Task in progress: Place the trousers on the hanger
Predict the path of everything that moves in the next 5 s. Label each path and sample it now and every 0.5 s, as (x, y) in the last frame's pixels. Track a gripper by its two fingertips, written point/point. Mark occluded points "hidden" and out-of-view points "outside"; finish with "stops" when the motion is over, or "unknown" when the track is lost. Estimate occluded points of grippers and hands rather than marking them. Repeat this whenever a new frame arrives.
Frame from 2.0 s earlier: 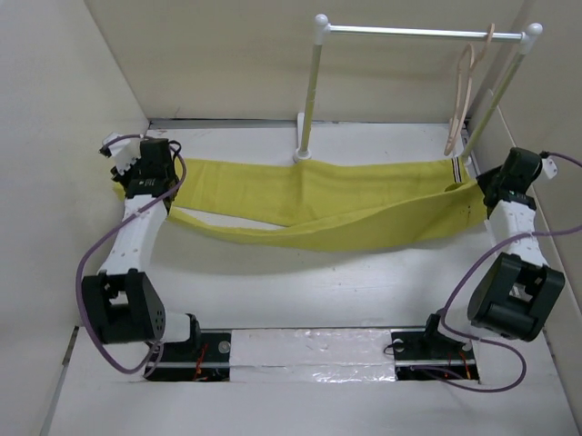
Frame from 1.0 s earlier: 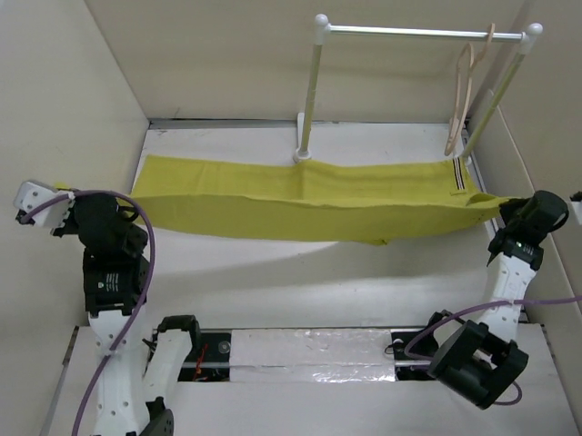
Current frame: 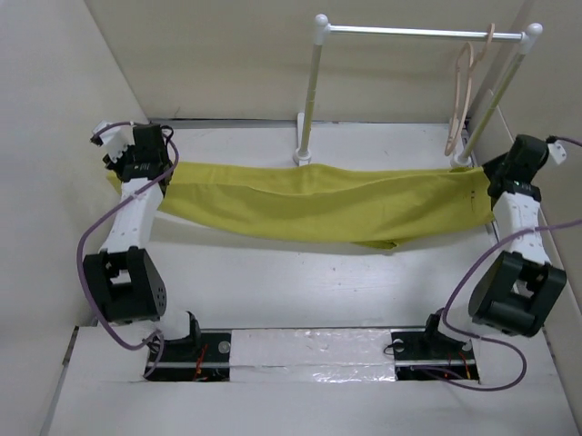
robot's left gripper: (119, 177)/(121, 174) (131, 166)/(136, 163) (141, 160)/(150, 153) (136, 173)/(146, 164) (148, 182)/(157, 174) (152, 176)/(154, 174) (133, 171)/(135, 168) (138, 166)/(140, 164) (144, 151)/(147, 150) (152, 162)/(165, 153) (158, 202)/(168, 191)
robot's right gripper: (496, 166)/(496, 166) (471, 161)/(471, 161) (468, 155)/(475, 164) (363, 195)/(366, 195) (327, 217)/(333, 216) (327, 216)/(332, 214) (329, 213)/(335, 212) (333, 208)/(339, 207) (331, 210)/(336, 209) (328, 215)/(329, 214) (331, 209)/(337, 208)

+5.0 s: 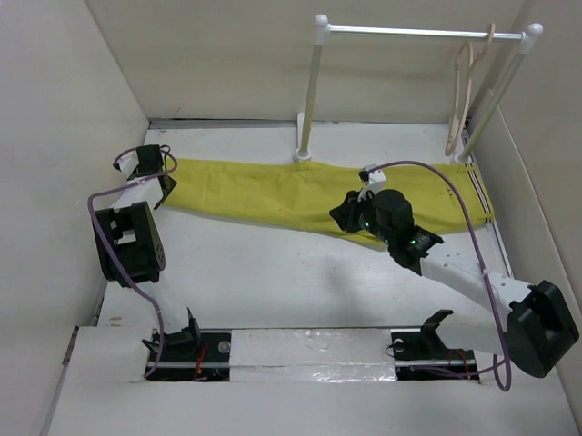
yellow trousers: (329, 197) (329, 197) (329, 196) (329, 195) (320, 212) (315, 225) (315, 226) (315, 226) (315, 225) (301, 225) (271, 240)
robot's left gripper: (157, 201)/(166, 189) (167, 206)/(177, 191) (173, 197)/(175, 193) (173, 194)/(175, 192) (154, 215)/(155, 213) (138, 211)/(150, 195) (285, 201)/(288, 200) (301, 232)/(304, 232) (289, 223)/(292, 223) (285, 224)/(288, 224) (275, 230)/(278, 230)
robot's right gripper: (330, 210)/(334, 209) (371, 221)/(384, 224) (394, 229)/(404, 236) (392, 235)/(392, 235) (394, 247)/(394, 247) (382, 254)/(399, 262) (434, 236)/(434, 236) (475, 239)/(481, 264) (473, 240)/(474, 246) (449, 212)/(449, 212) (364, 216)/(364, 216)

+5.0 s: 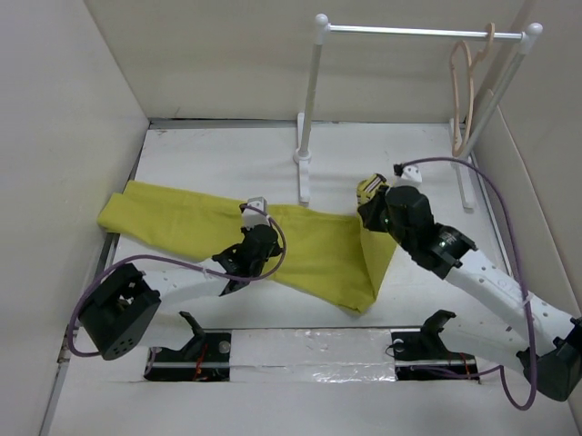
yellow trousers: (269, 241) (271, 229) (322, 223) (314, 230) (292, 233) (270, 242) stops
robot's left gripper: (274, 233)/(277, 233) (286, 254)/(289, 254) (353, 254)/(355, 255) (303, 218)/(310, 218) (224, 199)/(231, 196) (167, 204)/(173, 198) (234, 207)/(245, 202) (234, 223)/(242, 216) (216, 218)/(223, 210) (253, 213)/(260, 209) (288, 212)/(298, 212)
robot's right gripper: (362, 206)/(362, 206) (404, 139)/(404, 139) (440, 121)/(440, 121) (372, 124)/(372, 124) (262, 132)/(262, 132) (171, 234)/(190, 220) (275, 184)/(275, 184) (335, 259)/(335, 259) (344, 265)/(344, 265) (336, 216)/(336, 216) (344, 216)/(344, 216)

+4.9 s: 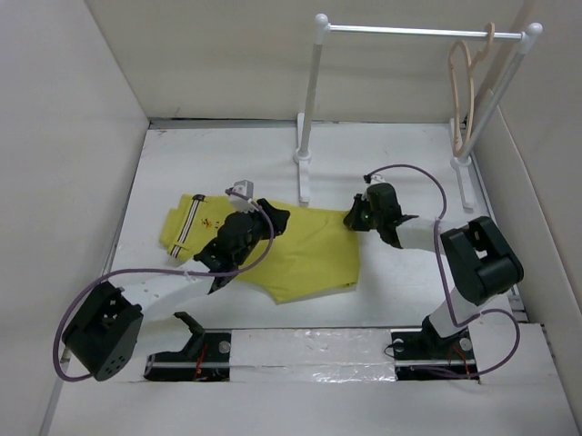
beige hanger: (466, 91) (466, 91) (466, 91) (466, 91) (472, 88) (470, 82) (427, 130) (390, 177) (378, 189) (377, 190) (379, 196)
robot's left gripper: (279, 212)/(288, 211) (305, 212)/(308, 213) (309, 216)/(321, 220) (309, 215)/(319, 217) (309, 215)/(319, 217) (309, 214)/(320, 217) (311, 214)/(322, 218) (354, 166)/(372, 171) (382, 166)/(401, 174) (383, 159)/(394, 163) (380, 159)/(385, 161)
robot's right gripper: (344, 220)/(344, 220) (399, 138)/(399, 138) (461, 111)/(486, 122) (470, 126)/(479, 130) (467, 127)/(467, 127) (468, 122)/(468, 122) (431, 161)/(431, 161) (391, 221)/(391, 221) (384, 226)/(384, 226) stops

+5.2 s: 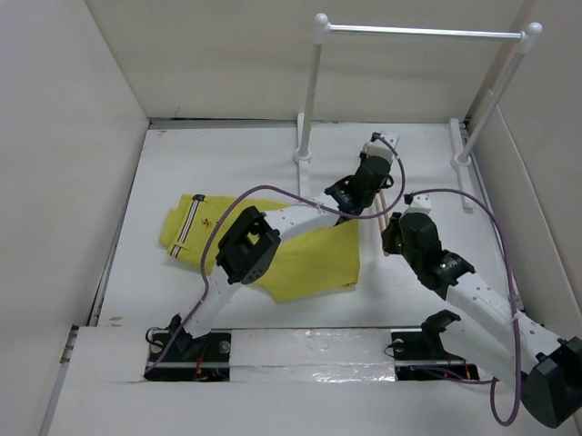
yellow trousers: (268, 245) (268, 245) (268, 245) (268, 245) (269, 245) (282, 243) (309, 240) (314, 238) (325, 229) (326, 231) (319, 236)
beige hanger: (380, 198) (373, 231) (360, 243) (354, 249) (350, 251) (338, 247) (323, 248) (317, 250) (323, 246) (319, 246) (318, 241)
robot's left gripper: (378, 162)/(382, 164) (369, 194)/(373, 195) (354, 210)/(358, 210) (342, 217)/(346, 216) (336, 220)/(339, 219) (323, 217)/(326, 217) (302, 222)/(306, 221) (296, 224)/(300, 224) (308, 219)/(312, 219) (309, 216)/(313, 216) (317, 208)/(321, 208)
robot's right gripper: (384, 232)/(387, 232) (374, 234)/(395, 233) (377, 233)/(377, 233) (350, 249)/(361, 247) (345, 246)/(350, 246) (366, 238)/(366, 238) (393, 233)/(393, 233) (397, 231)/(397, 231) (405, 207)/(405, 207) (404, 215)/(404, 215) (387, 215)/(393, 215)

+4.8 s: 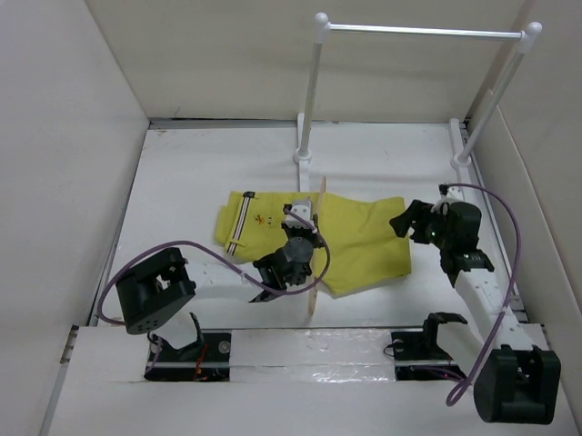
yellow trousers: (318, 237) (322, 233) (324, 232) (323, 229) (325, 216) (355, 176) (416, 145) (423, 128) (428, 129) (426, 128) (412, 132)
beige hanger: (316, 244) (324, 235) (325, 234) (326, 228) (335, 204) (373, 151) (415, 106) (424, 91) (431, 92) (436, 92) (436, 91)
robot's left gripper: (313, 213)/(317, 213) (323, 200)/(328, 200) (324, 200)/(329, 200) (321, 196)/(325, 197) (310, 167)/(332, 169) (273, 170)/(293, 171) (270, 206)/(288, 208) (269, 214)/(286, 215) (270, 217)/(287, 217) (272, 216)/(289, 217) (271, 206)/(291, 206)
robot's right gripper: (390, 220)/(408, 223) (342, 247)/(354, 241) (312, 256)/(322, 253) (306, 252)/(308, 252) (316, 232)/(317, 232) (355, 170)/(356, 171) (392, 111)/(392, 113) (409, 89)/(409, 91) (414, 91)/(414, 94) (421, 92)/(422, 100) (433, 103)/(445, 114)

